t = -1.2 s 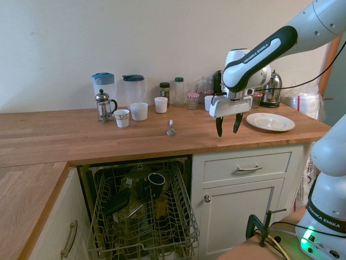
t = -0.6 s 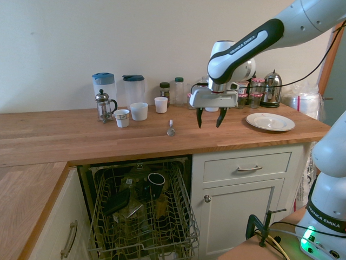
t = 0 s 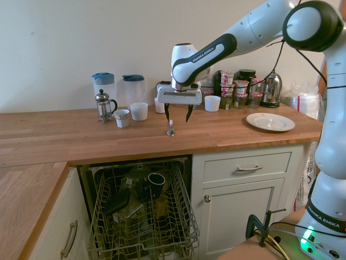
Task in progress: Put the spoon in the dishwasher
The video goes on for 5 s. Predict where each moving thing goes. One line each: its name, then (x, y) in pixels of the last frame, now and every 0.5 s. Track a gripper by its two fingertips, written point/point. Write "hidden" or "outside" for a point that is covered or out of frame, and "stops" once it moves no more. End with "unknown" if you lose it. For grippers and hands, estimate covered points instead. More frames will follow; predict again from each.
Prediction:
metal spoon with white handle: (171, 129) (171, 129) (171, 129) (171, 129) (171, 129) (171, 129) (171, 125) (171, 128) (171, 142) (170, 155) (171, 181)
robot gripper: (169, 121)/(186, 122) (163, 124)/(179, 124) (162, 128)/(178, 129) (163, 130)/(178, 130) (166, 130)/(176, 130) (169, 129)/(173, 130) (170, 126)/(172, 126) (169, 129)/(172, 129) (169, 143)/(171, 143) (168, 157)/(171, 157) (168, 182)/(172, 182)

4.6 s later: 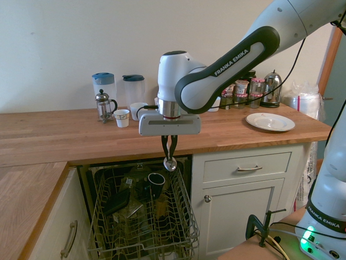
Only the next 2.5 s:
metal spoon with white handle: (170, 158) (171, 186) (172, 215) (172, 228) (166, 244) (164, 246)
robot gripper: (168, 160)/(171, 160) (169, 188)/(172, 187) (169, 215)/(173, 215) (168, 228)/(174, 227) (164, 229)/(174, 227) (162, 207)/(177, 205)

